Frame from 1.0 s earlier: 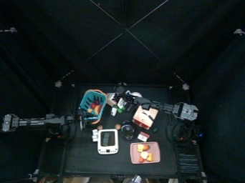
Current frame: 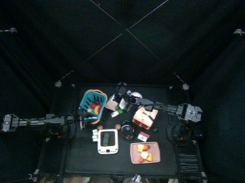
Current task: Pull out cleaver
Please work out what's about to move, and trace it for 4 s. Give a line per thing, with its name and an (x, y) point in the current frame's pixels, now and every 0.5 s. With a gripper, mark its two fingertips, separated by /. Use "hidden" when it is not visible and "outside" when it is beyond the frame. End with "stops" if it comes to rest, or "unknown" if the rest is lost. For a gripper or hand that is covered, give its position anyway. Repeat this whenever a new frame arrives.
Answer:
robot's right gripper: (114, 100)/(116, 97) (113, 100)/(115, 98) (114, 99)/(115, 97) (115, 97)/(116, 94) (114, 95)/(116, 92) (114, 96)/(116, 93) (115, 96)/(116, 93) (115, 95)/(117, 93) (118, 95)/(120, 93)

